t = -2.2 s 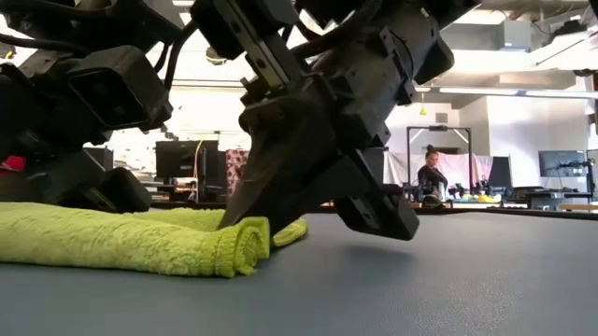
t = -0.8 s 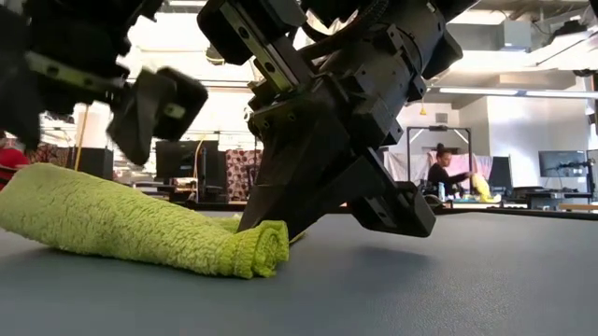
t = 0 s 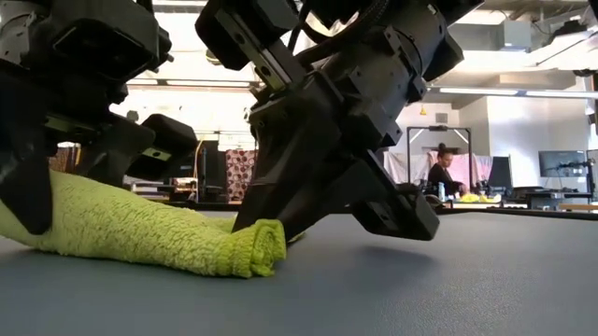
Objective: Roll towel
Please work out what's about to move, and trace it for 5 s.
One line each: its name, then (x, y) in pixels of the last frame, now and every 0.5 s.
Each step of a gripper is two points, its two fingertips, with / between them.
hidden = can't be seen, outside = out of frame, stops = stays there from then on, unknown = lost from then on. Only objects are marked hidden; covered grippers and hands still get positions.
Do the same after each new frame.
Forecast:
green towel: (131, 230) (133, 230) (127, 230) (121, 231) (120, 231) (147, 206) (121, 227) (131, 226) stops
left gripper: (39, 234)/(93, 215) (45, 244)/(79, 219) (28, 243)/(62, 219) (11, 242)/(45, 219) (9, 242)/(42, 219) (56, 196)/(76, 180) (0, 233)/(28, 215) (24, 230)/(54, 211) (34, 230)/(61, 211) (29, 230)/(58, 212) (24, 233)/(55, 213)
right gripper: (230, 241)/(258, 250) (230, 230)/(254, 241) (229, 222)/(253, 234) (229, 215)/(252, 226) (241, 217)/(263, 226) (245, 220)/(265, 227) (245, 222)/(268, 225) (247, 217)/(264, 222) (159, 68)/(208, 110) (86, 214)/(163, 205) (95, 211)/(169, 194)

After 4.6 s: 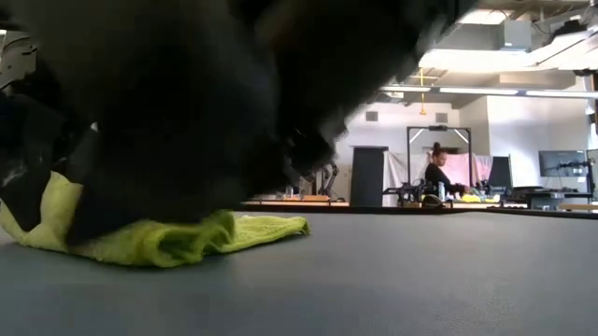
green towel: (131, 226) (129, 228) (129, 229) (129, 229) (132, 228) (123, 229) (101, 237) (103, 237) (101, 238) (98, 240) (117, 244)
left gripper: (28, 231)/(58, 212) (22, 233)/(54, 214) (24, 233)/(55, 214) (26, 233)/(56, 214) (27, 232)/(56, 212) (19, 219)/(44, 203) (3, 209)/(26, 197) (2, 180)/(40, 186) (1, 161)/(45, 175) (8, 178)/(48, 183) (36, 222)/(63, 217)
right gripper: (71, 243)/(154, 224) (101, 203)/(173, 187) (108, 228)/(168, 213) (118, 244)/(165, 231) (130, 222)/(167, 220) (87, 210)/(134, 218) (50, 217)/(105, 240) (56, 214)/(110, 238) (74, 225)/(126, 247) (89, 231)/(141, 254) (114, 232)/(174, 248)

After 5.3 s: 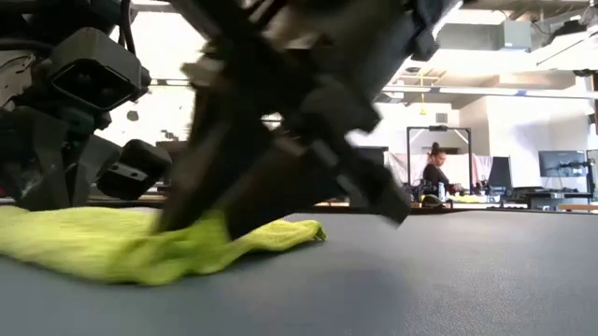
green towel: (145, 243) (160, 230) (161, 230) (157, 232) (154, 234) (157, 236) stops
left gripper: (49, 222)/(73, 217) (56, 222)/(79, 217) (58, 222)/(80, 217) (58, 222)/(80, 217) (58, 222)/(80, 217) (34, 153)/(88, 166) (10, 84)/(95, 114) (0, 104)/(83, 128) (0, 185)/(57, 185) (0, 238)/(51, 229) (0, 247)/(56, 231)
right gripper: (157, 233)/(222, 239) (153, 78)/(227, 139) (160, 103)/(226, 150) (169, 174)/(223, 190) (178, 245)/(220, 230) (158, 236)/(209, 230) (138, 226)/(199, 230) (131, 221)/(195, 229) stops

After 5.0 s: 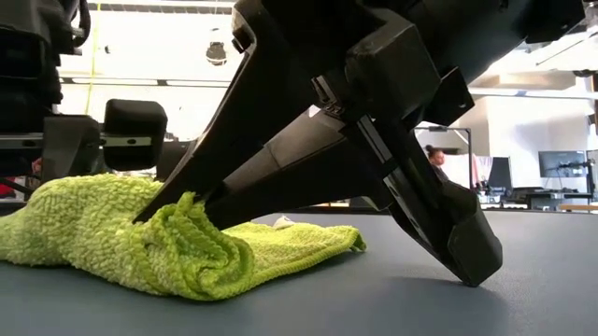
green towel: (157, 239) (149, 242) (157, 246) (172, 252) (178, 254) (179, 258) (183, 263) (195, 257) (217, 244) (243, 230) (239, 204)
left gripper: (0, 247)/(56, 231) (0, 245)/(19, 229) (28, 229)/(59, 219) (20, 181)/(51, 200) (44, 100)/(87, 125) (85, 144)/(118, 151) (98, 217)/(118, 213) (98, 231)/(116, 226) (98, 233)/(116, 228) stops
right gripper: (133, 223)/(198, 231) (136, 214)/(201, 224) (162, 218)/(211, 237) (188, 229)/(240, 253) (196, 233)/(254, 259) (196, 233)/(254, 259) (192, 233)/(256, 263) (215, 236)/(285, 258) (258, 222)/(333, 250) (302, 196)/(383, 245) (306, 99)/(364, 140)

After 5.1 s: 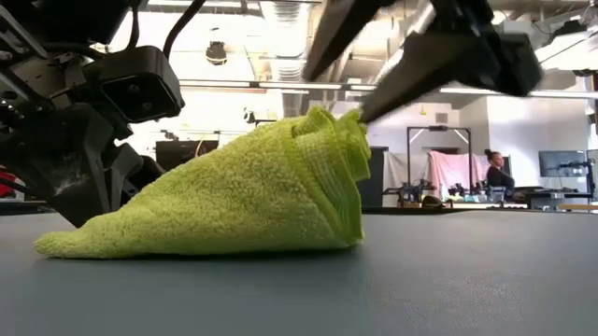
green towel: (238, 199) (245, 216) (245, 222) (232, 231) (228, 230) (224, 231) (234, 245) (262, 248) (258, 238) (258, 245) (271, 261)
left gripper: (95, 237)/(114, 231) (111, 235)/(125, 230) (112, 235)/(126, 229) (111, 234)/(125, 229) (156, 182)/(173, 178) (235, 194)/(250, 191) (187, 235)/(206, 230) (196, 193)/(213, 191) (160, 219)/(180, 214) (151, 198)/(178, 190) (172, 124)/(213, 109)
right gripper: (306, 79)/(361, 119) (260, 31)/(289, 40) (296, 172)/(339, 155) (316, 262)/(331, 232) (309, 261)/(327, 241) (292, 259)/(316, 240) (287, 265)/(322, 245) (327, 280)/(369, 254) (264, 235)/(352, 219) (259, 242)/(369, 220) (286, 276)/(415, 251)

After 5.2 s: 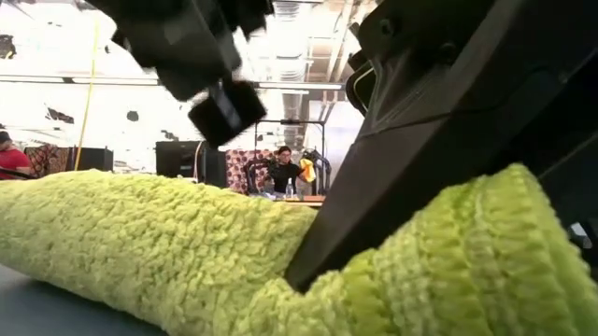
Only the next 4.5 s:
green towel: (276, 266) (276, 266) (276, 266) (276, 268) (269, 265) (258, 258) (234, 251) (235, 249) (235, 251) (234, 257)
left gripper: (179, 99)/(224, 82) (59, 89)/(140, 109) (12, 159)/(133, 160) (0, 229)/(103, 216) (4, 248)/(87, 230) (17, 245)/(85, 226) (65, 216)/(123, 207) (77, 187)/(134, 186) (93, 173)/(123, 170) (90, 203)/(115, 198)
right gripper: (294, 287)/(430, 261) (294, 287)/(430, 261) (294, 287)/(430, 261) (293, 287)/(430, 261) (285, 275)/(426, 258) (274, 257)/(414, 251) (262, 231)/(370, 236) (263, 243)/(376, 241) (263, 244)/(376, 242) (258, 252)/(379, 247)

